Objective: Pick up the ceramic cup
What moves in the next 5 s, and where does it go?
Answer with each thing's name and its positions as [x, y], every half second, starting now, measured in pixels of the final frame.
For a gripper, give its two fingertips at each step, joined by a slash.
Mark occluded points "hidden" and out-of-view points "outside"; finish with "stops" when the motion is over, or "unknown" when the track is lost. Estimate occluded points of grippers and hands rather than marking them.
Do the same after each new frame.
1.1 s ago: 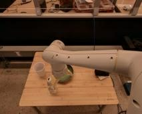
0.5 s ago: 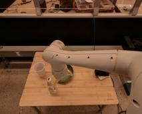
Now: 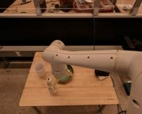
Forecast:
robot's right gripper: [70, 75]/[55, 86] [70, 75]/[55, 86] [69, 65]/[54, 75] [63, 46]/[48, 52] [62, 44]/[46, 48] [50, 53]/[34, 55] [49, 61]/[33, 63] [50, 66]/[35, 66] [50, 66]/[37, 66] [45, 67]/[40, 68] [44, 65]/[43, 65]

